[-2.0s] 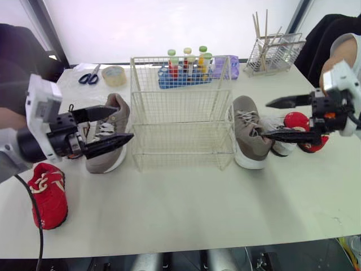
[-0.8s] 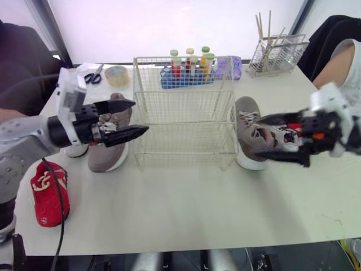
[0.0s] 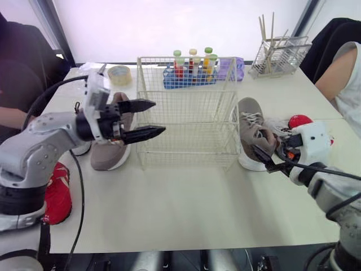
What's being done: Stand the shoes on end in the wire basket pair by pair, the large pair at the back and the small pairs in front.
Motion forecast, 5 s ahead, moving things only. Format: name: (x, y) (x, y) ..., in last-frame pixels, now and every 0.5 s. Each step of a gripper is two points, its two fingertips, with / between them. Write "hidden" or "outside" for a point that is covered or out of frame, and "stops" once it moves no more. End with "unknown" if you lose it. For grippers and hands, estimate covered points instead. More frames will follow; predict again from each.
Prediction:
large grey sneaker: (256, 134) (254, 134) (252, 133) (229, 102) (200, 63) (162, 64) (162, 68) (179, 37) (182, 33) (176, 37) (186, 39)
left gripper: (156, 103)/(166, 128) (157, 101)/(167, 126) (156, 101)/(166, 126) (134, 80)/(143, 100) (106, 53)/(114, 67) (102, 47)/(112, 63) (113, 63)/(122, 72) (125, 55)/(134, 54) (138, 56)/(146, 53) (139, 65)/(148, 65) (136, 79)/(148, 85)
right gripper: (272, 133)/(252, 145) (263, 138)/(248, 144) (261, 138)/(254, 143) (253, 103)/(248, 111) (242, 60)/(238, 72) (212, 54)/(211, 67) (208, 51)/(206, 64) (269, 40)/(263, 49) (231, 24)/(226, 23) (220, 12)/(214, 10) (216, 16)/(209, 16)

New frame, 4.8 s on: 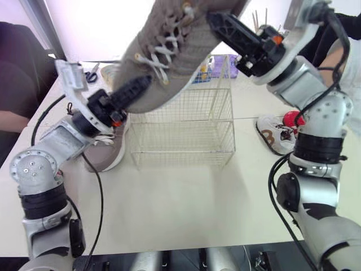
large grey sneaker: (178, 41) (198, 36) (210, 35) (204, 52) (207, 65) (211, 69) (215, 68) (218, 67) (221, 67) stops
large grey sneaker: (108, 134) (107, 134) (106, 134) (106, 134) (106, 134) (107, 133) (110, 131) (105, 119) (107, 96) (140, 38) (163, 12)
small white sneaker: (275, 135) (275, 135) (275, 135) (275, 135) (275, 135) (277, 135) (280, 136) (282, 137) stops
small white sneaker: (74, 134) (73, 134) (72, 134) (72, 134) (72, 134) (73, 133) (76, 131) (76, 129) (76, 127) (78, 127) (79, 126)
small red sneaker: (305, 131) (305, 131) (305, 131) (305, 131) (305, 131) (306, 131) (309, 132) (311, 134) stops
left gripper: (141, 73)/(152, 77) (129, 88)/(143, 96) (119, 100)/(135, 111) (118, 95)/(136, 107) (105, 88)/(124, 99) (90, 89)/(109, 98) (104, 107)/(112, 108) (102, 95)/(107, 95) (100, 71)/(105, 72) (118, 27)/(126, 27) (135, 0)/(143, 0)
right gripper: (213, 16)/(206, 15) (220, 15)/(214, 17) (224, 17)/(217, 26) (219, 33)/(213, 61) (239, 28)/(235, 64) (245, 25)/(242, 67) (201, 89)/(204, 131) (195, 103)/(198, 145) (200, 104)/(200, 145) (209, 103)/(206, 142) (217, 103)/(211, 141)

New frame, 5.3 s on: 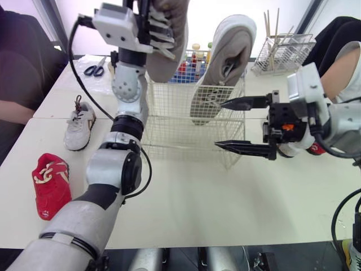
large grey sneaker: (168, 25) (177, 33) (175, 57) (170, 72) (170, 72) (170, 72) (170, 72) (170, 72) (169, 71) stops
small white sneaker: (284, 137) (284, 137) (282, 138) (282, 138) (282, 138) (282, 138) (282, 138) (281, 138) (296, 82) (278, 53) (229, 67)
left gripper: (142, 0)/(149, 0) (151, 0)/(161, 0) (142, 20)/(171, 32) (131, 62)/(160, 68) (125, 81)/(150, 90) (138, 96)/(155, 111) (146, 107)/(158, 127) (146, 109)/(160, 130) (140, 96)/(156, 116) (136, 85)/(151, 100) (136, 79)/(148, 90)
right gripper: (220, 105)/(214, 143) (223, 107)/(217, 146) (220, 105)/(214, 144) (217, 103)/(212, 141) (223, 105)/(217, 138) (263, 124)/(252, 142) (288, 136)/(275, 145) (289, 138)/(280, 146) (305, 86)/(298, 92) (291, 57)/(286, 64) (250, 67)/(247, 77)

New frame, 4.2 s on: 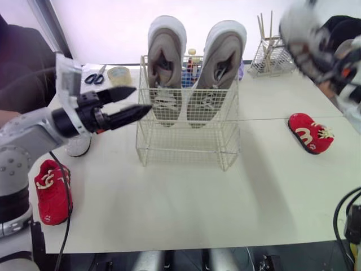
small white sneaker: (307, 44) (258, 58) (210, 73) (172, 81) (178, 67) (185, 54) (198, 52) (220, 69) (218, 87) (215, 105) (215, 112)
left gripper: (136, 89)/(153, 106) (136, 83)/(150, 96) (136, 77)/(147, 86) (136, 71)/(145, 76) (139, 64)/(148, 67) (142, 57)/(151, 57) (142, 68)/(151, 70) (134, 107)/(146, 117) (132, 105)/(146, 117) (130, 104)/(146, 116) (100, 96)/(118, 105)
right gripper: (316, 51)/(309, 56) (275, 61)/(270, 69) (234, 71)/(231, 82) (201, 77)/(200, 89) (203, 61)/(200, 68) (204, 46)/(200, 48) (211, 46)/(206, 46) (227, 68)/(221, 72) (223, 76)/(221, 92) (220, 83)/(221, 112) (211, 80)/(216, 120)

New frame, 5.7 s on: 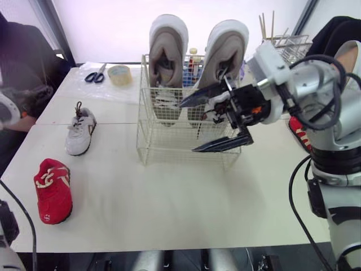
large grey sneaker: (168, 69) (168, 69) (168, 69) (168, 69) (169, 69) (171, 69) (174, 70) (176, 72) (177, 73) (170, 72) (170, 72)
small white sneaker: (80, 132) (80, 132) (79, 130) (65, 25) (109, 40) (147, 55) (159, 74) (167, 89) (173, 106) (170, 112) (170, 112)
left gripper: (45, 86)/(53, 89) (68, 119)/(77, 120) (76, 125)/(81, 132) (44, 11)/(52, 10) (88, 33)/(96, 31) (126, 54)/(135, 52) (141, 78)/(149, 77) (151, 94)/(159, 95) (144, 93)/(173, 104) (139, 107)/(166, 116) (112, 103)/(138, 114)
right gripper: (179, 106)/(191, 150) (179, 103)/(190, 148) (184, 101)/(194, 146) (188, 93)/(196, 136) (188, 84)/(195, 127) (189, 77)/(195, 120) (191, 77)/(197, 120) (192, 77)/(197, 120) (191, 76)/(195, 119) (187, 74)/(192, 118) (193, 69)/(195, 113)

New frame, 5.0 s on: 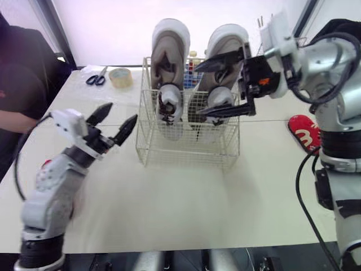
small red sneaker: (311, 135) (310, 134) (308, 133) (308, 119) (308, 84) (308, 50) (223, 30) (173, 65) (169, 66) (172, 56) (175, 46)
left gripper: (112, 103)/(138, 114) (128, 109)/(143, 129) (151, 116)/(163, 139) (150, 112)/(163, 135) (146, 99)/(160, 120) (141, 85)/(156, 105) (130, 62)/(140, 76) (135, 60)/(146, 73) (138, 59)/(149, 68) (139, 57)/(148, 61) (141, 55)/(148, 54)
right gripper: (193, 69)/(195, 113) (300, 70)/(276, 89) (333, 118)/(308, 123) (318, 117)/(302, 121) (319, 90)/(307, 93) (321, 62)/(313, 65) (256, 35)/(249, 52) (206, 58)/(204, 78) (199, 61)/(197, 75) (201, 55)/(197, 62) (203, 49)/(196, 49)

